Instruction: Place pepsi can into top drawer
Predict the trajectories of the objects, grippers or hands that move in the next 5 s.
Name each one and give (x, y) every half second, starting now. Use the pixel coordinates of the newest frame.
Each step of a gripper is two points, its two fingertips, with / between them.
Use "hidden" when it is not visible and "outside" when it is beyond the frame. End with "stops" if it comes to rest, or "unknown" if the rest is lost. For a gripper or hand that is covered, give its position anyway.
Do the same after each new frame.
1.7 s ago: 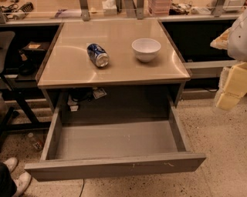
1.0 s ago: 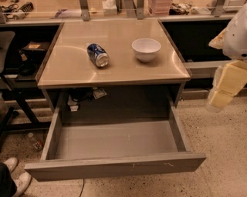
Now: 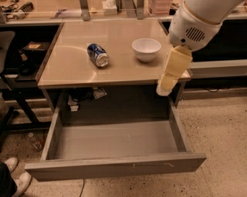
robot gripper with yellow fingers: (162, 93)/(169, 39) (153, 97)/(161, 44) (136, 95)/(146, 44) (119, 92)/(132, 43) (108, 83)/(124, 39) (100, 76)/(119, 34) (90, 67)/(114, 31) (78, 58)/(109, 27) (71, 54)/(105, 29) (67, 51)/(103, 30) (68, 51)/(104, 32)

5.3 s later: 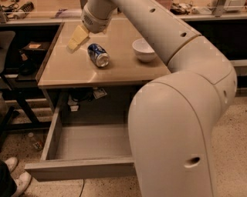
blue Pepsi can: (98, 55) (98, 55) (98, 55) (98, 55) (98, 56) (97, 57) (96, 57) (97, 57) (101, 59) (104, 61) (106, 62)
robot gripper with yellow fingers: (69, 50)/(105, 32) (72, 53)/(106, 35) (76, 57)/(108, 40) (79, 61)/(109, 44) (84, 62)/(106, 49) (89, 62)/(102, 53) (89, 62)/(100, 54) (90, 63)/(101, 55) (94, 65)/(104, 56) (97, 67)/(106, 58) (98, 68)/(108, 58)

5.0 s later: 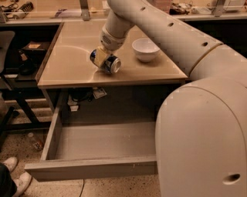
blue Pepsi can: (106, 62) (109, 64) (113, 73) (115, 84) (117, 96) (117, 106) (113, 115) (112, 117) (112, 124) (111, 127) (109, 132)
robot gripper with yellow fingers: (98, 68)/(108, 58) (101, 70)/(110, 61) (103, 78)/(114, 69) (105, 90)/(116, 80) (107, 101)/(118, 91) (106, 111)/(118, 102) (103, 119)/(114, 110) (102, 121)/(113, 113) (102, 127)/(113, 119) (101, 130)/(113, 122) (100, 135)/(111, 127)

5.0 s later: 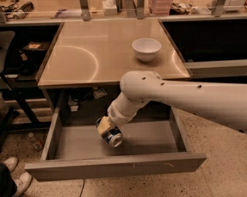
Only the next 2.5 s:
blue Pepsi can: (109, 132) (110, 135) (109, 137) (110, 139) stops
robot gripper with yellow fingers: (100, 135)/(111, 127) (100, 139)/(111, 131) (100, 140)/(111, 133) (101, 142)/(112, 135) (101, 142)/(112, 135) (101, 141)/(118, 135)

